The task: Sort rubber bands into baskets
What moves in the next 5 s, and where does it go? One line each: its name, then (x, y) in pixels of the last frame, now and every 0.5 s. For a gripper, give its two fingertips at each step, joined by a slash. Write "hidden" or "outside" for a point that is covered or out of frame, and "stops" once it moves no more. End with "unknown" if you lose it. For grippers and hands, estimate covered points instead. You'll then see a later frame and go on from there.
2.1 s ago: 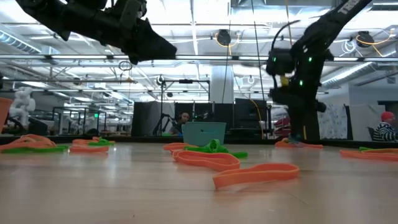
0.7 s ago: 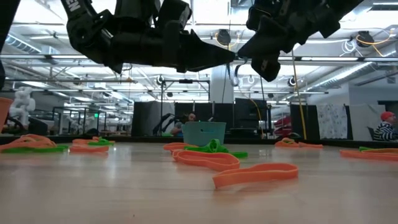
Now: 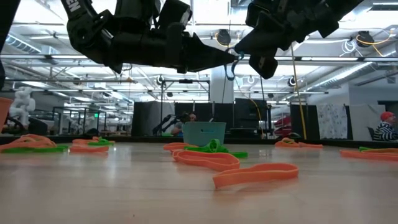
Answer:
blue rubber band: (233, 64) (226, 60) (203, 90) (200, 108) (200, 114) hidden hidden hidden hidden hidden hidden
orange rubber band: (89, 149) (89, 149) (89, 149) (89, 149) (89, 149) (89, 149) (89, 149) (89, 149) (89, 149) (92, 148) (110, 123)
robot's left gripper: (233, 59)/(234, 59) (231, 60)/(232, 60) (205, 88)/(205, 88) (202, 107)/(202, 107) (201, 107)/(205, 106) (197, 101)/(201, 99) (154, 88)/(153, 82) (116, 114)/(112, 112) (104, 144)/(99, 144) (104, 154)/(97, 155) (108, 135)/(108, 135)
robot's right gripper: (236, 50)/(236, 50) (238, 46)/(235, 56) (258, 80)/(256, 85) (267, 91)/(266, 91) (267, 91)/(266, 92) (267, 89)/(266, 91) (266, 85)/(264, 87) (264, 83)/(262, 85) (262, 80)/(260, 83) stops

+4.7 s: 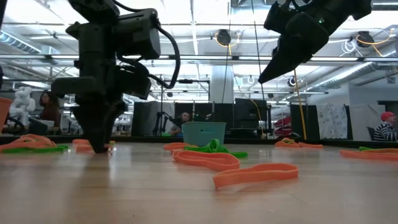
orange rubber band: (94, 148) (120, 107) (92, 63) (14, 35) hidden hidden hidden hidden hidden hidden hidden
robot's left gripper: (103, 153)/(98, 154) (126, 106)/(126, 106) (97, 50)/(97, 50) (5, 14)/(5, 14) outside outside (16, 60)/outside (170, 73)/(164, 70) (215, 132)/(210, 136) (211, 154)/(205, 161) (213, 117)/(207, 119)
robot's right gripper: (261, 79)/(259, 82) (260, 79)/(259, 81) (262, 80)/(260, 83) (266, 65)/(262, 73) (281, 51)/(274, 63) (286, 43)/(276, 57) (285, 42)/(275, 56) (290, 50)/(279, 62) (293, 55)/(281, 65) (290, 56)/(279, 66) (289, 55)/(278, 65)

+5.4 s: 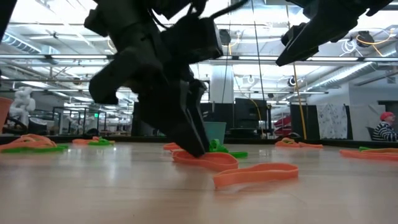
orange rubber band: (206, 161) (206, 161) (206, 161) (188, 93) (72, 67) hidden hidden hidden hidden hidden hidden
robot's left gripper: (206, 151)/(199, 156) (205, 154)/(197, 159) (201, 156)/(201, 157) (199, 87)/(199, 87) (75, 53)/(74, 53) outside outside outside (90, 63)/(86, 62) (173, 73)/(173, 73) (112, 106)/(113, 107)
robot's right gripper: (289, 54)/(278, 64) (288, 54)/(278, 64) (288, 54)/(278, 64) (288, 54)/(278, 63) (287, 53)/(277, 62) (285, 49)/(274, 59) (282, 45)/(272, 56) (283, 45)/(272, 56) (278, 43)/(268, 53) (284, 76)/(279, 78) (283, 82)/(278, 81)

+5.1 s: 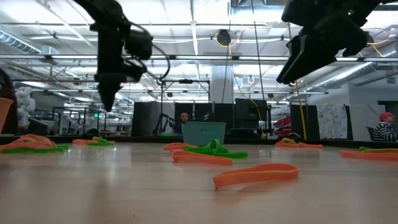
robot's left gripper: (107, 110)/(107, 111) (82, 128)/(85, 129) (98, 128)/(101, 129) (103, 131)/(106, 132) (101, 141)/(103, 142) (104, 133)/(104, 133) (101, 137)/(104, 139) (104, 140)/(109, 142) (104, 143)/(107, 144) (108, 137)/(108, 137) (108, 119)/(109, 119)

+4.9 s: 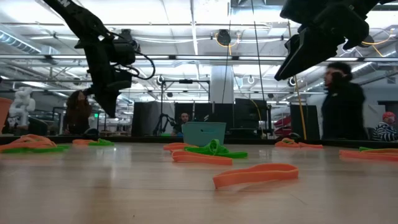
robot's left gripper: (112, 117)/(112, 117) (101, 134)/(106, 135) (100, 141)/(106, 144) (102, 144)/(103, 145) (110, 118)/(110, 118) (97, 86)/(97, 86) (11, 54)/(11, 54) outside outside outside (21, 93)/(11, 88)
robot's right gripper: (281, 78)/(276, 79) (279, 76)/(275, 78) (279, 76)/(275, 78) (279, 76)/(274, 78) (279, 76)/(274, 77) (275, 72)/(271, 74) (268, 64)/(266, 69) (260, 69)/(259, 74) (259, 74)/(257, 78) stops

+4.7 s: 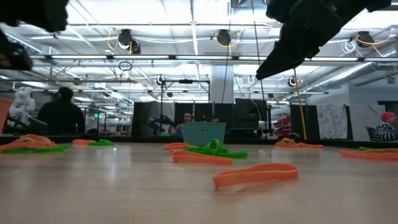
orange rubber band: (22, 143) (22, 143) (22, 143) (22, 143) (22, 144) (22, 144) (23, 142) (46, 114) hidden hidden hidden
robot's left gripper: outside (30, 106)/(20, 105) (41, 130)/(32, 131) (33, 135)/(24, 136) (22, 145)/(12, 146) (24, 140)/(19, 141) (24, 144)/(22, 144) (49, 106)/(49, 106) (3, 43)/(3, 43) outside outside

